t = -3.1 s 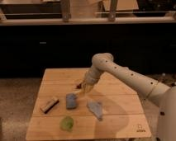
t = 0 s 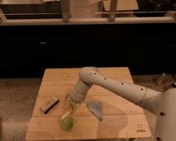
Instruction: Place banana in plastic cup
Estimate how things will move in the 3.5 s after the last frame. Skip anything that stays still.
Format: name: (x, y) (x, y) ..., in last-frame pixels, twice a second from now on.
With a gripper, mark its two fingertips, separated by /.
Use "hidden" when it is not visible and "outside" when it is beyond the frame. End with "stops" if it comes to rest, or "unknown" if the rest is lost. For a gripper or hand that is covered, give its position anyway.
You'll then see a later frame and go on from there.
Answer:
yellow banana: (68, 113) (68, 113) (68, 114) (67, 118) (65, 121) (66, 122) (67, 123) (67, 124)
robot's right gripper: (69, 111)/(68, 110) (69, 111)/(68, 110) (68, 112)/(67, 111) (67, 115)/(65, 115) (65, 120)/(64, 119) (69, 123)/(60, 119) (75, 124)/(56, 114) (76, 123)/(56, 114)

